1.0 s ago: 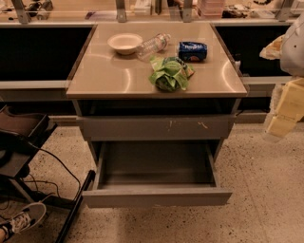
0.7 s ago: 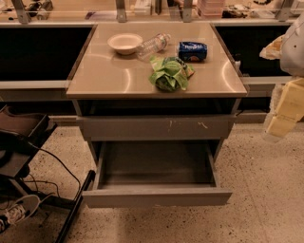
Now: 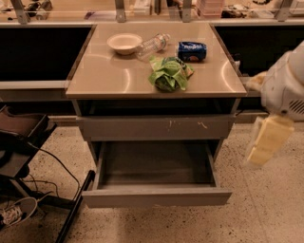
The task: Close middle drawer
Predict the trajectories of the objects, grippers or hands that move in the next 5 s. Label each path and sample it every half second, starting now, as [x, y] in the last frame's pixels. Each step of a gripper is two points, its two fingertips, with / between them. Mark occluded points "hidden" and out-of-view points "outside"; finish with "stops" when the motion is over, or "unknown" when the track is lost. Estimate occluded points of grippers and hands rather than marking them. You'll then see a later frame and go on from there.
gray drawer: [156, 175] [156, 175] [156, 175] [156, 175] [156, 175] [156, 175] [156, 175] [156, 169] [156, 160] [155, 158] [155, 154]
robot gripper: [247, 160]/[253, 166] [232, 190]/[237, 196] [215, 203]/[220, 208] [198, 216]/[202, 220] outside outside [152, 241]/[155, 241] [155, 228]/[158, 231] [157, 216]/[160, 219] [158, 203]/[160, 206] [160, 192]/[162, 195]

